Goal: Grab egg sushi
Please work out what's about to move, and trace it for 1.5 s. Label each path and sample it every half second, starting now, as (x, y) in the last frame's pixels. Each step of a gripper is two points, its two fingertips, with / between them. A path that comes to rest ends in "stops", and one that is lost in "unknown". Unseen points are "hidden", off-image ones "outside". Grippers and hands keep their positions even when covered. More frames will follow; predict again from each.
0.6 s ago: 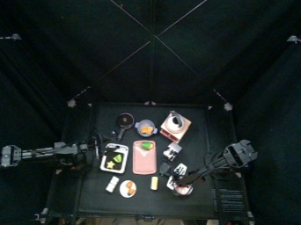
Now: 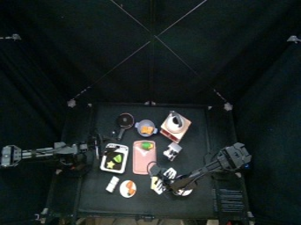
robot's right gripper: (152, 183)/(159, 175) (147, 185)/(156, 180) stops

